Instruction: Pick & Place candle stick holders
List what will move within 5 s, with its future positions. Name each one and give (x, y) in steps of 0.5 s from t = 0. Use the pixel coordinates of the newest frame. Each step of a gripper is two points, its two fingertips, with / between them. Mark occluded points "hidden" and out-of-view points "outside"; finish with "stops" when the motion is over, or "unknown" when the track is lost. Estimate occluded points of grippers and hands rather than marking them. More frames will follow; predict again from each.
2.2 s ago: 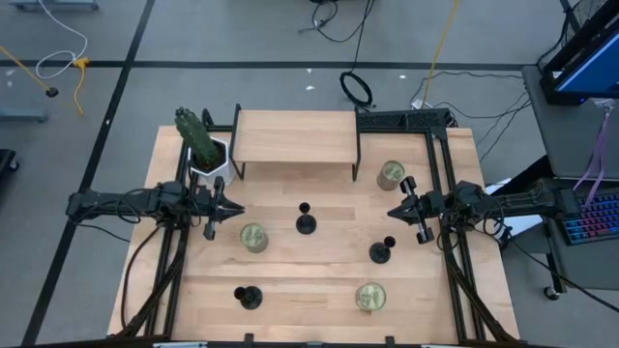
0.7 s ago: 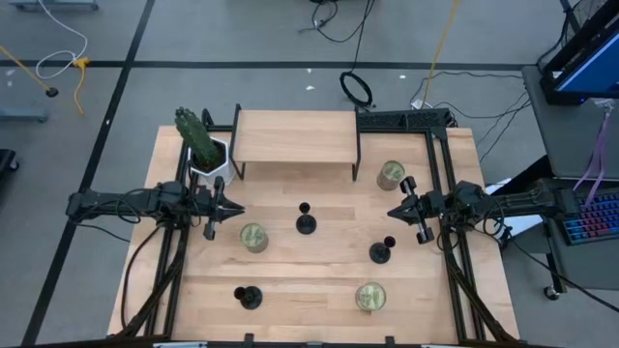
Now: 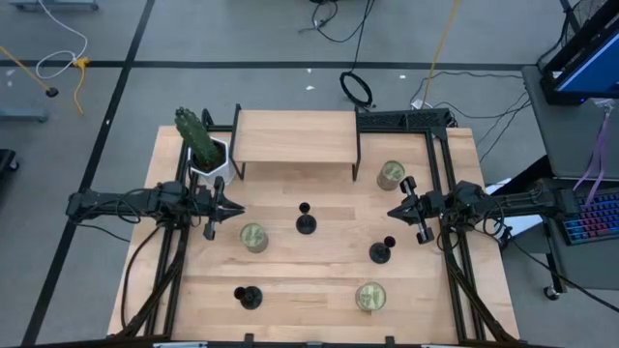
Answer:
robot's left gripper: (245, 209)/(244, 212) (245, 209)/(244, 212) (245, 209)/(244, 212) (245, 209)/(244, 212) (245, 209)/(244, 211) (245, 211)/(244, 213) (243, 199)/(242, 202) (239, 191)/(239, 194) (245, 178)/(247, 189) (262, 175)/(264, 187) (275, 163)/(278, 174)
robot's right gripper: (387, 216)/(387, 216) (387, 216)/(387, 216) (387, 216)/(387, 216) (387, 216)/(387, 216) (387, 216)/(387, 216) (389, 214)/(389, 214) (390, 197)/(390, 197) (390, 187)/(391, 183) (378, 184)/(380, 175) (377, 182)/(379, 173) (365, 172)/(368, 163)

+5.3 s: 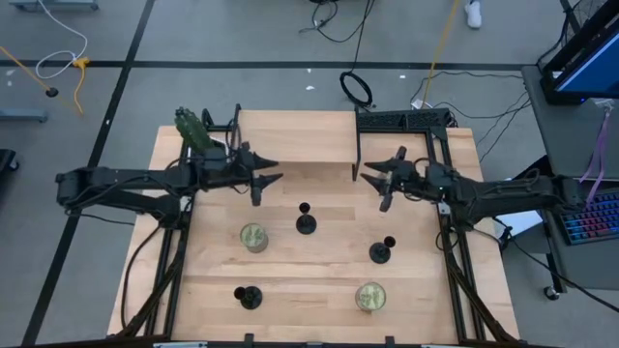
black candlestick holder: (306, 219) (306, 219) (306, 219) (306, 219) (306, 219) (306, 219) (306, 219) (306, 219) (303, 214) (287, 186) (272, 159)
robot's left gripper: (280, 163)/(283, 174) (281, 167)/(283, 179) (278, 166)/(280, 177) (277, 189)/(277, 201) (279, 206)/(278, 218) (289, 218)/(287, 230) (299, 217)/(299, 229) (308, 211)/(310, 223) (311, 214)/(312, 216) (304, 194)/(304, 195) (273, 149)/(274, 149)
robot's right gripper: (361, 172)/(364, 163) (359, 170)/(363, 160) (355, 173)/(359, 161) (355, 176)/(359, 164) (355, 176)/(359, 164) (353, 189)/(355, 177) (356, 211)/(354, 198) (356, 210)/(354, 198) (356, 210)/(354, 197) (354, 204)/(354, 192) (354, 203)/(354, 190)

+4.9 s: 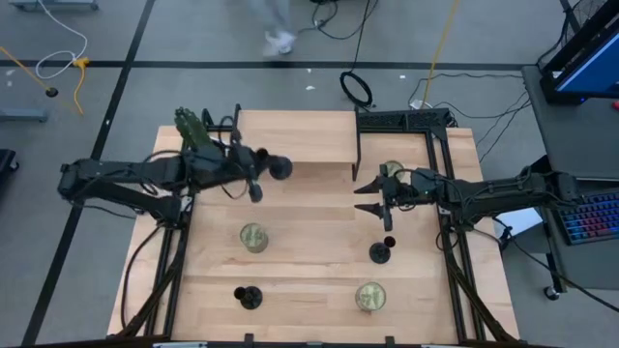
black candlestick holder: (275, 164) (264, 141) (258, 132) (257, 131) (256, 130) (255, 128) (253, 126) (251, 122) (248, 117) (245, 112) (246, 108)
robot's left gripper: (277, 156)/(278, 156) (267, 132)/(268, 133) (261, 123)/(262, 123) (256, 121)/(257, 122) (255, 121)/(256, 121) (257, 121)/(257, 122) (256, 113)/(256, 114) (255, 117)/(256, 117) (257, 116)/(257, 117) (247, 103)/(247, 103) (250, 102)/(251, 103)

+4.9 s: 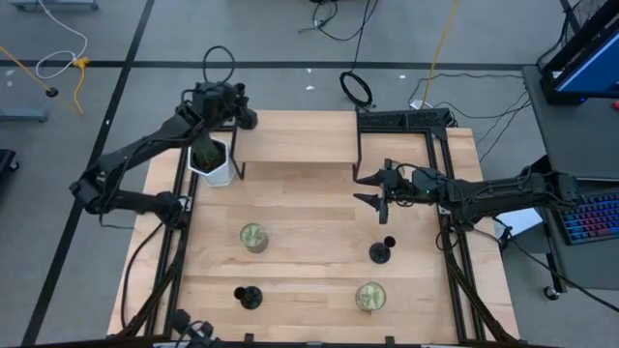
black candlestick holder: (246, 107) (248, 110) (245, 112) (254, 128) (258, 133) (259, 133) (259, 130) (253, 113) (250, 109) stops
robot's left gripper: (248, 102)/(249, 102) (247, 100)/(253, 104) (240, 96)/(248, 102) (241, 105)/(248, 111) (238, 105)/(246, 112) (246, 129)/(252, 135) (259, 129)/(263, 133) (255, 115)/(256, 115) (250, 111)/(251, 112) (250, 112)/(253, 114) (243, 119)/(252, 125)
robot's right gripper: (353, 192)/(355, 180) (353, 192)/(355, 180) (353, 193)/(355, 180) (353, 197)/(354, 185) (354, 204)/(353, 189) (354, 210)/(353, 195) (354, 210)/(353, 195) (354, 211)/(353, 195) (354, 211)/(353, 196) (358, 227)/(352, 212) (370, 246)/(359, 232)

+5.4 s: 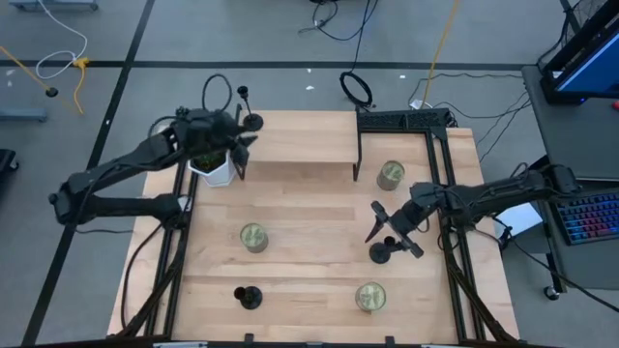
black candlestick holder: (382, 250) (382, 250) (382, 250) (371, 210) (357, 160) (345, 119) (345, 114) stops
robot's left gripper: (250, 128)/(257, 136) (262, 157)/(264, 168) (263, 162)/(266, 172) (263, 162)/(266, 172) (263, 162)/(266, 172) (269, 187)/(268, 199) (260, 216)/(257, 227) (242, 233)/(239, 244) (235, 254)/(232, 266) (236, 285)/(230, 296) (254, 297)/(248, 308)
robot's right gripper: (378, 256)/(367, 242) (383, 252)/(374, 239) (383, 252)/(376, 241) (374, 238)/(373, 236) (347, 169)/(347, 167) (342, 106)/(343, 105) (343, 100)/(344, 98) (340, 103)/(346, 97) (345, 102)/(356, 92) (347, 120)/(356, 108) (343, 128)/(352, 116)

